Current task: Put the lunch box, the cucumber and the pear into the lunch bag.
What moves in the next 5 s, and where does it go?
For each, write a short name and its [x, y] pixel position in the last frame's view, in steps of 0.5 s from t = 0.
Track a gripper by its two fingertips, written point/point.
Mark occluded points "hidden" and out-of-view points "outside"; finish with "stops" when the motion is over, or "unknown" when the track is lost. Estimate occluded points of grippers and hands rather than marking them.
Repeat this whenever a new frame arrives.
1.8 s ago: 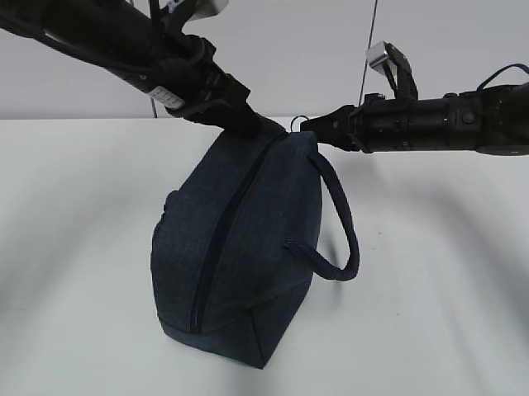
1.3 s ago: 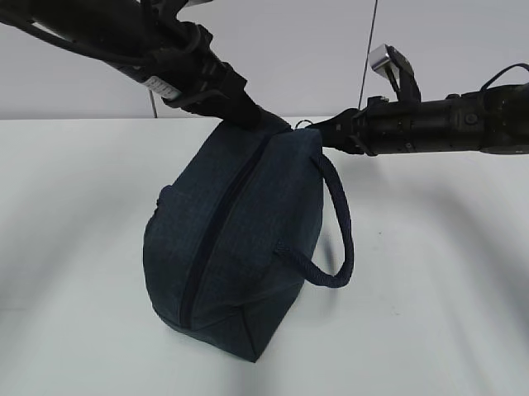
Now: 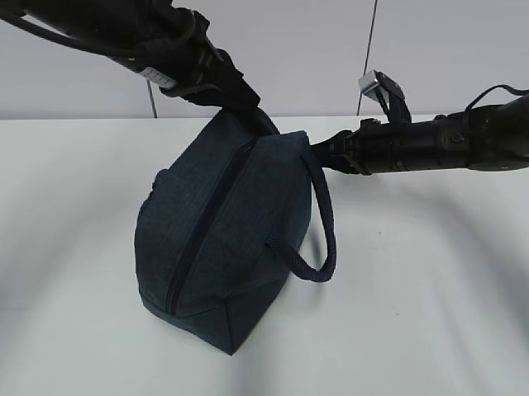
robot's left gripper: [257, 105]/[258, 105] [258, 103]/[259, 103] [263, 108]/[264, 109] [269, 120]/[270, 120] [269, 121]/[270, 122] [269, 121]/[271, 122] [253, 106]/[277, 110] [198, 98]/[223, 102] [132, 120]/[158, 121] [117, 131]/[143, 132] [118, 134]/[143, 134]
robot's right gripper: [315, 159]/[315, 159] [316, 161]/[316, 161] [314, 161]/[314, 161] [319, 158]/[319, 158] [320, 162]/[321, 162] [323, 162]/[336, 162] [344, 149]/[360, 146] [359, 129]/[377, 130] [353, 116]/[371, 119] [328, 126]/[342, 133] [378, 108]/[398, 108]

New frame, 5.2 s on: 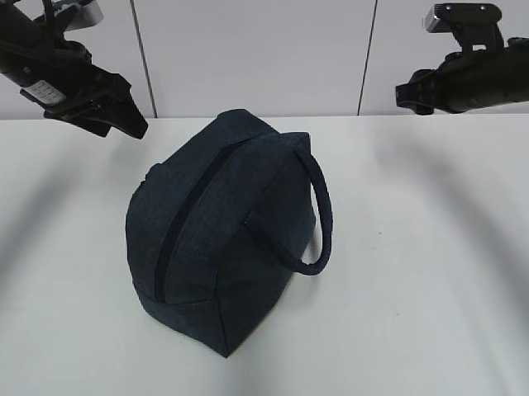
robot's left gripper: [118, 134]/[143, 134] [119, 131]/[143, 132] [121, 130]/[145, 130] [123, 131]/[148, 130] [124, 123]/[149, 121] [124, 120]/[149, 119] [111, 134]/[136, 135] [84, 126]/[112, 128] [28, 66]/[60, 68] outside outside
robot's right gripper: [405, 100]/[428, 97] [483, 134]/[510, 130] [405, 160]/[428, 160] [386, 170]/[407, 170] outside [483, 183]/[504, 186] [413, 194]/[431, 192] [444, 133]/[465, 130] [498, 96]/[522, 90] outside outside

